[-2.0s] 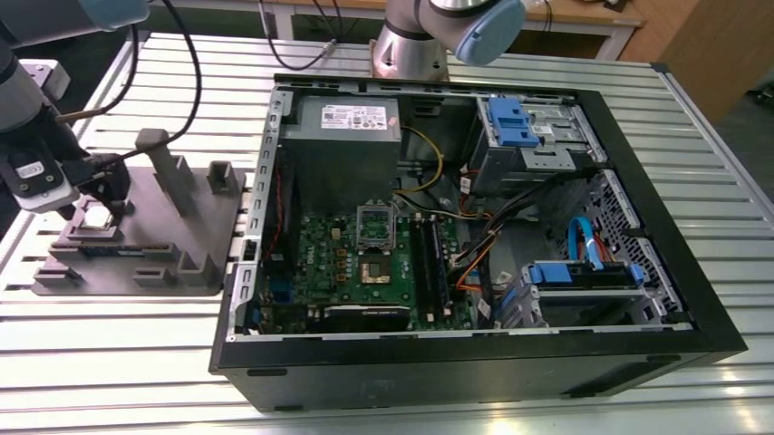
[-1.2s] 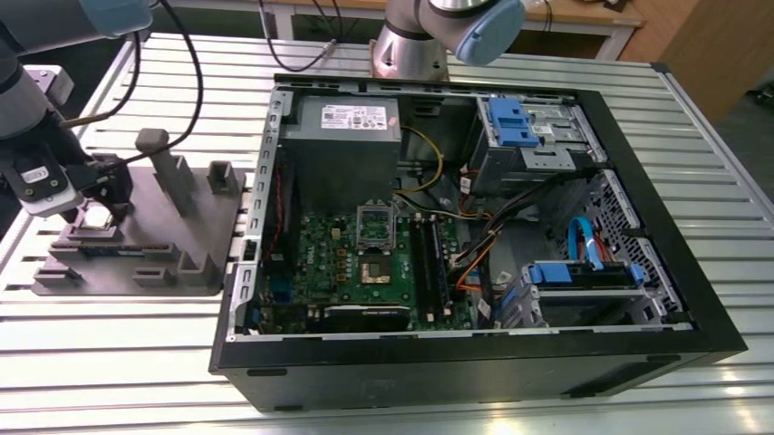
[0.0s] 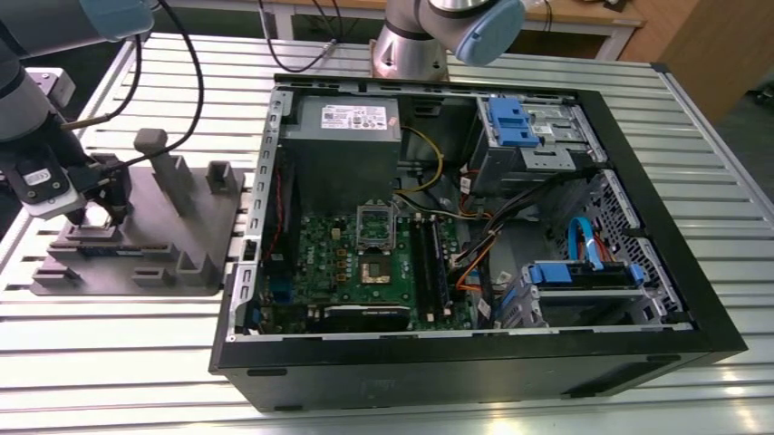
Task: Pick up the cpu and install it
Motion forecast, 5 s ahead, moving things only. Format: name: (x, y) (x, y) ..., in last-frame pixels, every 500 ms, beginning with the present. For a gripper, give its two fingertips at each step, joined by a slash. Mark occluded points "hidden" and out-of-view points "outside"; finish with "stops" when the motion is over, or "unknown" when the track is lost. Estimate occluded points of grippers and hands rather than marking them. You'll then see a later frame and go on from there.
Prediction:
square silver CPU: (97, 216) (97, 216) (97, 216) (97, 216) (96, 215) (93, 211) (86, 202) (76, 192) (67, 182) (56, 169) (44, 155)
gripper: (124, 223)/(87, 225) (124, 223)/(87, 225) (124, 223)/(88, 225) (122, 224)/(91, 225) (120, 222)/(90, 224) (117, 219)/(87, 220) (111, 211)/(79, 212) (102, 200)/(70, 201) (93, 189)/(59, 190) (83, 176)/(47, 177) (72, 163)/(35, 164)

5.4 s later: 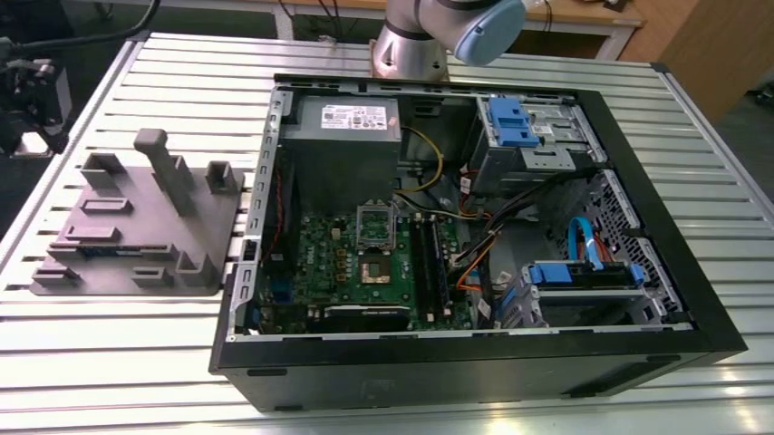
square silver CPU: (34, 144) (19, 128) (7, 110) (0, 98) (0, 95) (8, 94) (17, 94) (27, 94) (37, 94) (46, 95) (55, 95)
gripper: (62, 151)/(24, 152) (50, 136)/(9, 137) (36, 119)/outside (25, 106)/outside (25, 106)/outside (27, 106)/outside (42, 106)/outside (58, 106)/(15, 107) (70, 107)/(27, 107) (81, 107)/(38, 107) (90, 107)/(48, 108)

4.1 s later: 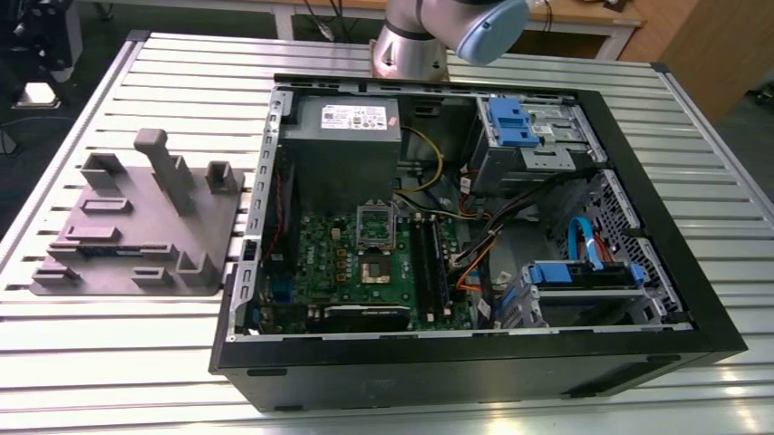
square silver CPU: (39, 94) (48, 95) (56, 95) (65, 95) (70, 95) (74, 95) (79, 95) (84, 95) (89, 95) (92, 95) (97, 96)
gripper: (72, 107)/(29, 107) (83, 107)/(41, 107) (92, 107)/(49, 108) (97, 107)/(55, 108) (102, 107)/(59, 108) (106, 107)/(64, 108) (111, 108)/(69, 108) (115, 108)/(73, 108) (120, 108)/(78, 108) (123, 108)/(81, 108) (127, 108)/(85, 108)

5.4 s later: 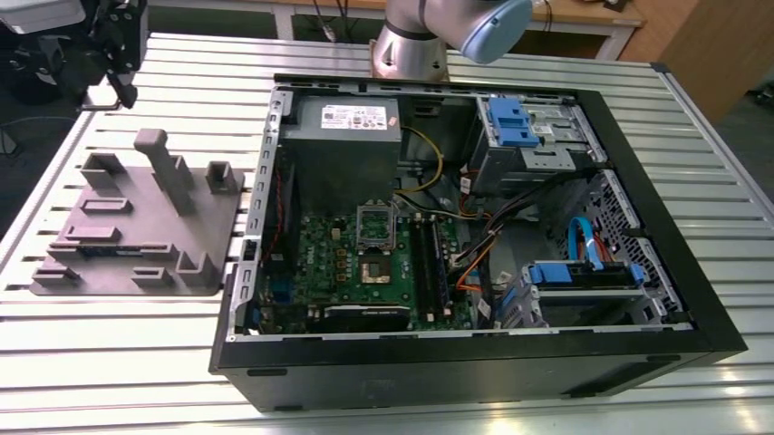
square silver CPU: (102, 97) (105, 97) (108, 97) (112, 97) (121, 97) (143, 98) (166, 100) (189, 103) (212, 106) (235, 110) (261, 114)
gripper: (131, 108)/(89, 108) (135, 108)/(93, 109) (138, 108)/(96, 109) (141, 108)/(99, 109) (149, 108)/(108, 109) (168, 109)/(127, 109) (192, 110)/(151, 110) (216, 112)/(176, 112) (240, 115)/(201, 116) (264, 119)/(225, 119) (286, 123)/(249, 123)

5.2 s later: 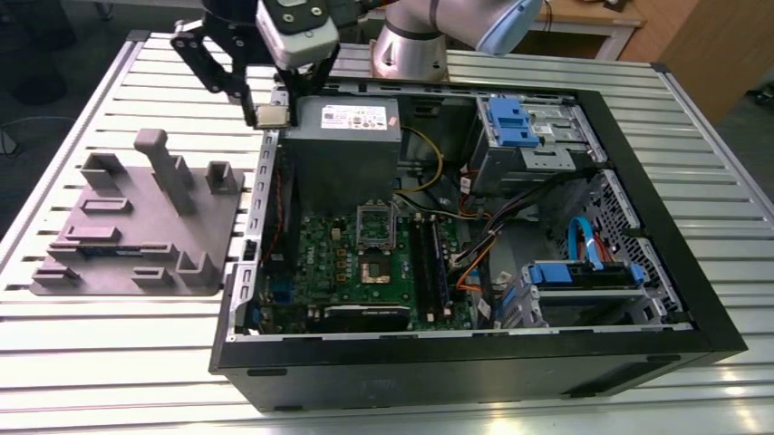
square silver CPU: (272, 116) (291, 119) (304, 122) (312, 123) (319, 128) (325, 133) (344, 135) (360, 136) (379, 138) (382, 148) (383, 156)
gripper: (295, 124)/(258, 125) (316, 127)/(280, 128) (333, 129)/(296, 129) (333, 131)/(297, 131) (333, 138)/(297, 138) (344, 142)/(308, 141) (366, 142)/(330, 142) (387, 143)/(351, 143) (401, 145)/(366, 144) (402, 154)/(366, 154) (402, 166)/(367, 165)

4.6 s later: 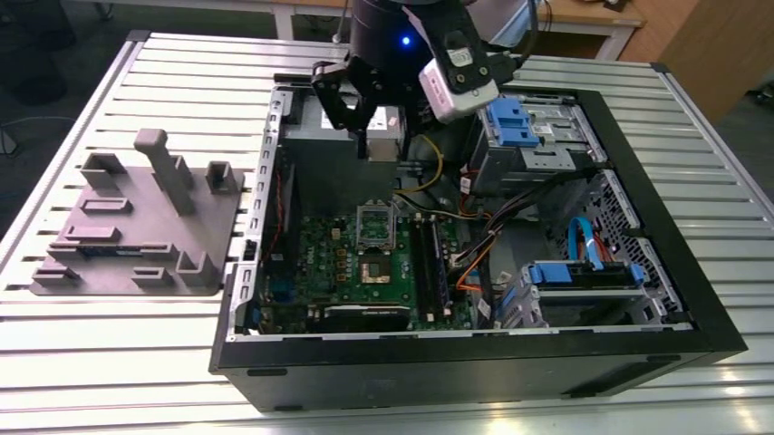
square silver CPU: (382, 150) (383, 158) (384, 161) (386, 162) (386, 162) (386, 163) (386, 168) (386, 174) (387, 180) (387, 186) (388, 193)
gripper: (402, 157)/(366, 156) (403, 167)/(367, 166) (406, 168)/(371, 167) (406, 168)/(371, 168) (406, 168)/(371, 168) (407, 168)/(371, 168) (407, 174)/(372, 173) (407, 182)/(372, 182) (407, 188)/(372, 187) (407, 192)/(372, 192) (408, 200)/(374, 199)

